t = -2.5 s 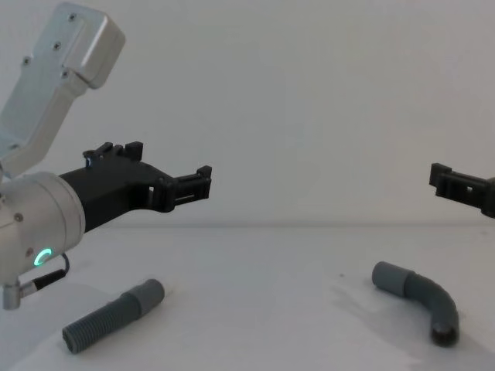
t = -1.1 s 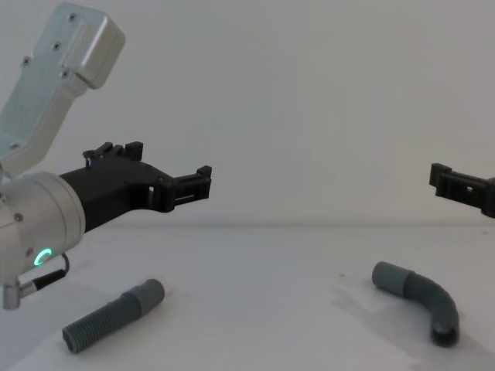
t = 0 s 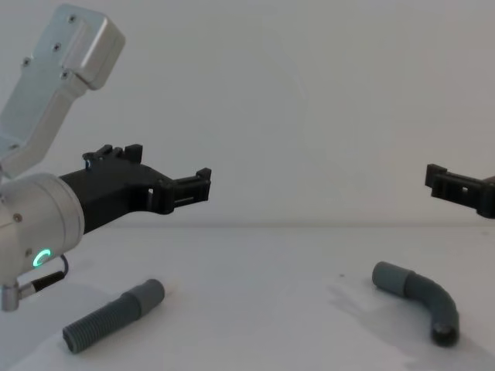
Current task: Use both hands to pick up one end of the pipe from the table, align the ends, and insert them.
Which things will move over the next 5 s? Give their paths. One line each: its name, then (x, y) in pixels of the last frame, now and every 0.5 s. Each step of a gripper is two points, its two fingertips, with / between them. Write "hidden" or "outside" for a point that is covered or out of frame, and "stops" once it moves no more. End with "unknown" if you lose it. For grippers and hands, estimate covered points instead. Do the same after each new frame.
left gripper: (205, 180)/(135, 155) (197, 198)/(130, 173) (188, 216)/(123, 192) (179, 234)/(117, 211) (173, 267)/(109, 247) (157, 291)/(93, 270) (148, 304)/(87, 281) (148, 310)/(89, 286) (152, 312)/(93, 289) stops
right gripper: (431, 176)/(493, 158) (417, 194)/(482, 176) (403, 214)/(468, 194) (389, 233)/(453, 213) (387, 244)/(450, 224) (382, 256)/(443, 236) (376, 266)/(436, 247) (374, 274)/(433, 255) (374, 280)/(432, 261) (375, 287)/(432, 266) (376, 293)/(432, 272)

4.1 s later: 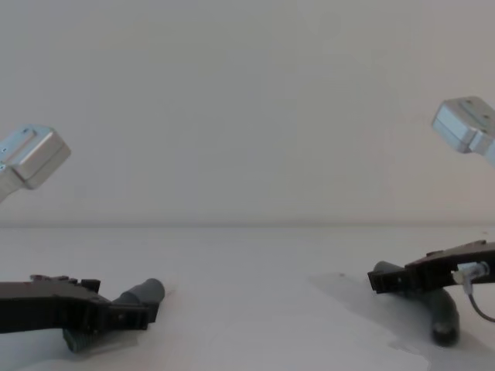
left gripper: (153, 312)/(94, 290) (154, 312)/(95, 290) (155, 312)/(96, 290) (155, 312)/(97, 290) (155, 312)/(97, 290) (155, 312)/(97, 290) (156, 313)/(97, 290) (157, 314)/(97, 292) (158, 316)/(98, 298) (155, 316)/(102, 301) (142, 314)/(114, 305)
right gripper: (374, 282)/(432, 262) (375, 288)/(432, 268) (376, 294)/(433, 274) (377, 301)/(433, 280) (373, 288)/(429, 271) (377, 291)/(433, 274) (390, 289)/(424, 277) (401, 288)/(417, 278) stops

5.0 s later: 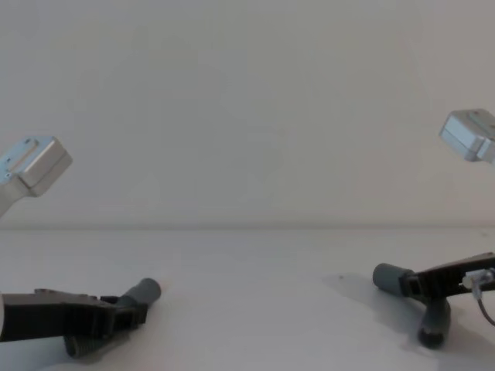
straight gray hose with white connector: (117, 316) (117, 316) (117, 317) (118, 312) (122, 299) (139, 266) (163, 234) (189, 207) (219, 181) (246, 162) (260, 156)
curved gray hose: (420, 298) (420, 299) (420, 299) (420, 293) (420, 277) (437, 245) (453, 214) (467, 188) (466, 196) (459, 202) (446, 198)
left gripper: (142, 314)/(114, 305) (141, 314)/(114, 305) (140, 314)/(114, 305) (141, 310)/(116, 300) (144, 298)/(121, 287) (159, 271)/(140, 254) (176, 244)/(165, 221) (194, 220)/(191, 191) (221, 194)/(224, 165) (246, 176)/(254, 146) (259, 171)/(269, 141)
right gripper: (405, 288)/(416, 278) (405, 288)/(416, 278) (405, 288)/(416, 278) (405, 281)/(417, 271) (405, 264)/(420, 254) (422, 230)/(437, 218) (438, 201)/(450, 187) (449, 179)/(460, 161) (449, 189)/(457, 168) (443, 198)/(449, 175) (430, 194)/(436, 172)

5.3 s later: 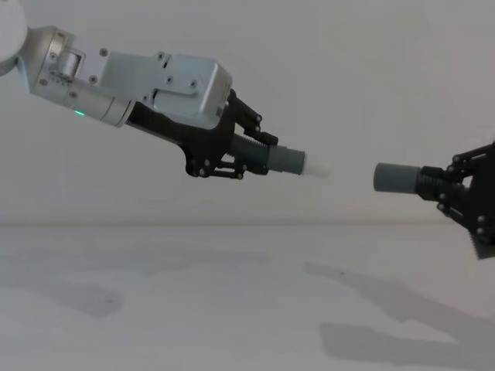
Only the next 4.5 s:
straight gray hose with white connector: (264, 155) (267, 149) (268, 145) stops
curved gray hose: (439, 197) (420, 185) (407, 172) (400, 165) (395, 163) (392, 161) stops
left gripper: (262, 169)/(272, 140) (266, 164)/(274, 134) (267, 160)/(276, 130) stops
right gripper: (422, 194)/(427, 172) (399, 182)/(405, 159) (385, 169)/(389, 147) (377, 163)/(382, 140) (372, 160)/(376, 139) (369, 159)/(372, 137) stops

